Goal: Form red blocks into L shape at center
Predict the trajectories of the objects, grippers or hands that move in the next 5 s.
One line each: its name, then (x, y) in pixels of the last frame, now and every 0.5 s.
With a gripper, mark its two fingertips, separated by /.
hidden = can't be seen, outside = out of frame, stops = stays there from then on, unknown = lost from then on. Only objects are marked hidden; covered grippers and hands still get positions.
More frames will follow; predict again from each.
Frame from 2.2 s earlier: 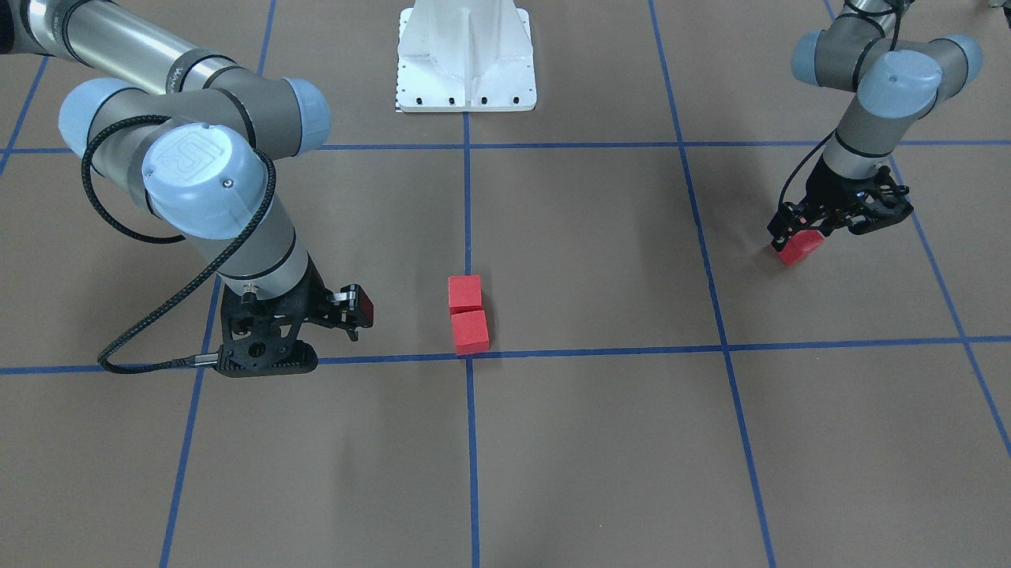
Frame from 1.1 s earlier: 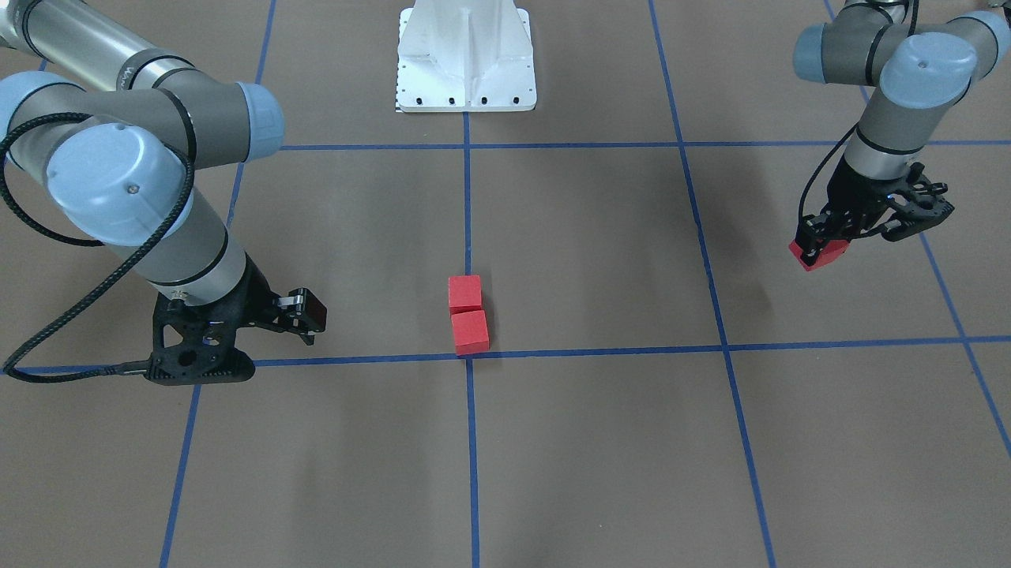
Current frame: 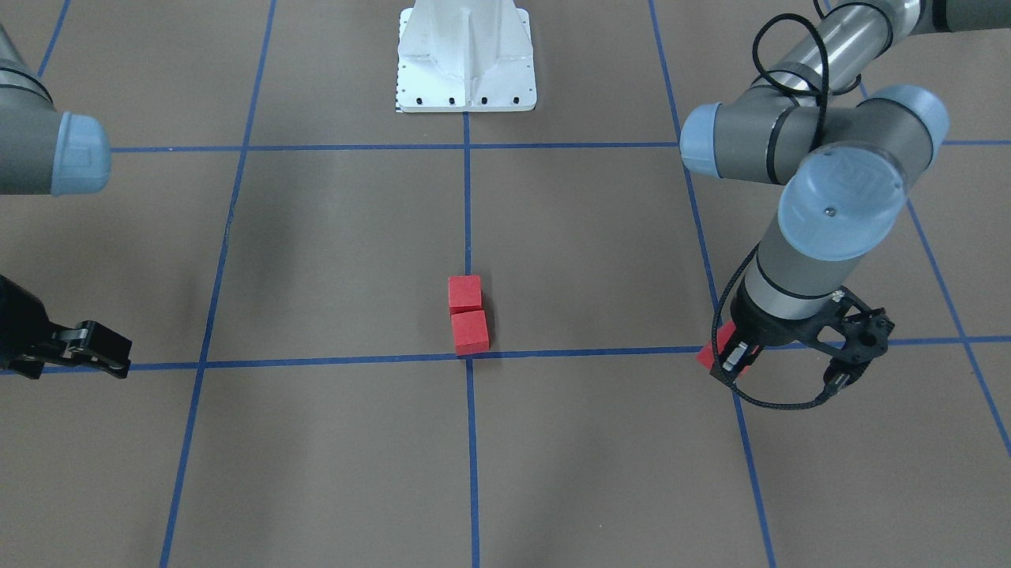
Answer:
red block: (720, 349) (640, 338) (589, 336) (542, 336) (542, 341) (537, 342) (529, 338) (519, 331) (514, 329) (509, 329) (506, 328)
robot's left gripper: (750, 349)/(728, 377) (661, 329)/(654, 363) (566, 314)/(567, 347) (549, 322)/(554, 354) (549, 326)/(553, 358) (547, 329)/(551, 361) (536, 323)/(541, 355) (525, 319)/(529, 350) (522, 317)/(526, 348) (516, 312)/(519, 342) (515, 313)/(517, 343)
robot's right gripper: (125, 371)/(44, 372) (52, 371)/outside (38, 342)/outside (39, 332)/outside stops

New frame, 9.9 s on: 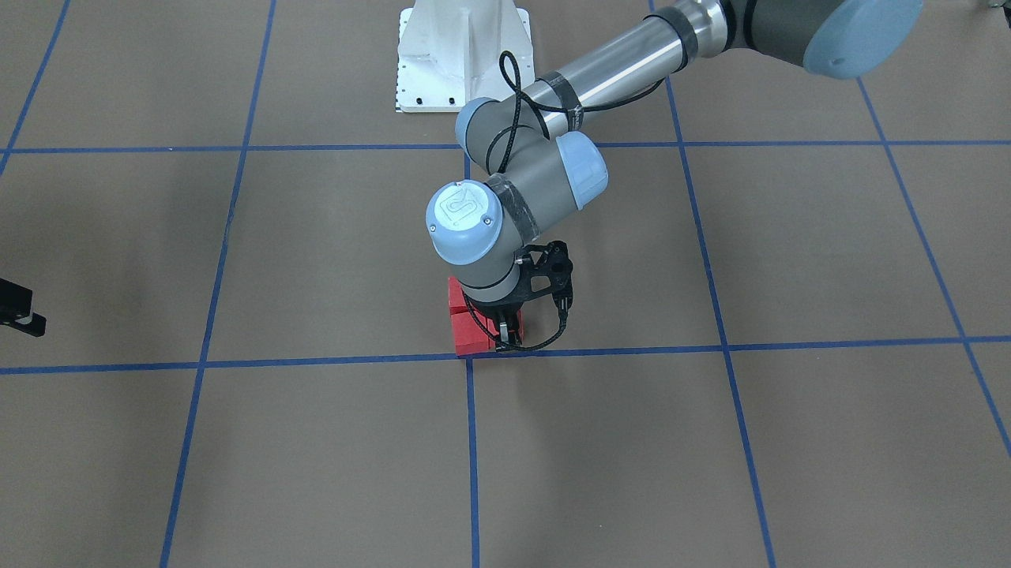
robot's left gripper: (512, 313)/(514, 343) (512, 312)/(514, 343) (512, 301)/(515, 350) (512, 299)/(515, 352) (510, 296)/(513, 349) (507, 293)/(508, 346) (529, 276)/(523, 329) (547, 280)/(542, 318) (549, 301)/(549, 303) (544, 303)/(544, 304) (537, 306)/(537, 306)

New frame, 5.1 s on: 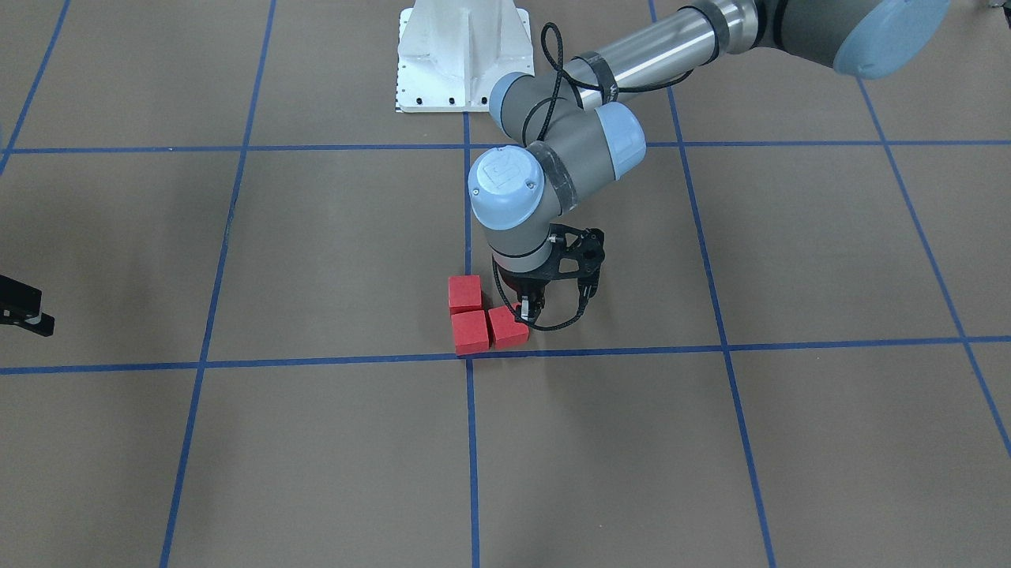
robot's left gripper: (537, 306)/(537, 307) (533, 313)/(533, 314) (529, 317)/(529, 317) (527, 319)/(527, 319) (553, 341)/(553, 341) (614, 362)/(613, 363) (739, 346)/(697, 381) (956, 289)/(885, 299) outside outside outside
robot's right gripper: (48, 329)/outside (48, 329)/outside (47, 329)/outside (47, 330)/outside (49, 331)/outside (2, 338)/outside outside outside outside outside outside

